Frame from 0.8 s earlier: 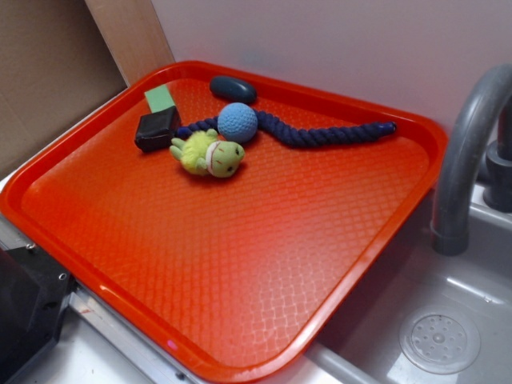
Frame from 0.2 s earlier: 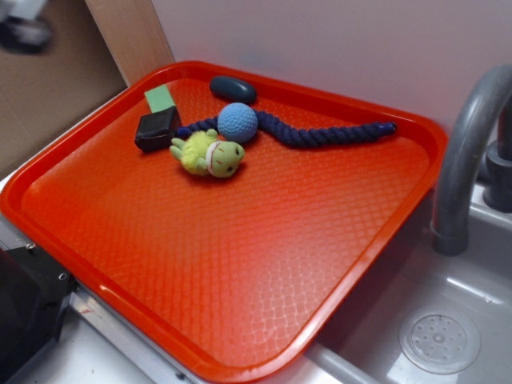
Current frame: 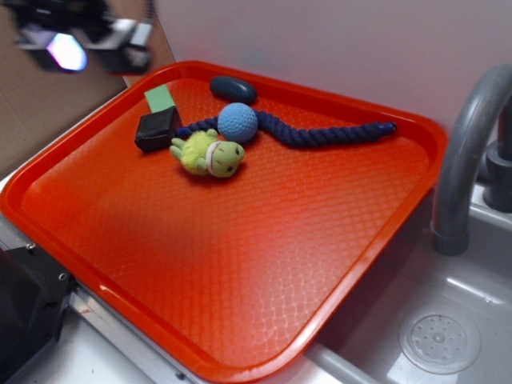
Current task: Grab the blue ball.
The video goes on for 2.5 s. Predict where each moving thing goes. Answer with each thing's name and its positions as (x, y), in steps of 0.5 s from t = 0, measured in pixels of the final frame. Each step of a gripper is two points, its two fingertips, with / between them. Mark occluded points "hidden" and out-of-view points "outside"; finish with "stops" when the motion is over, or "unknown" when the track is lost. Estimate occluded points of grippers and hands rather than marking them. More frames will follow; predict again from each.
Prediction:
black robot gripper: (70, 69)/(114, 70) (132, 83)/(172, 85) (180, 93)/(219, 97) (215, 104)/(246, 112) (228, 112)/(250, 121) (234, 117)/(251, 126)

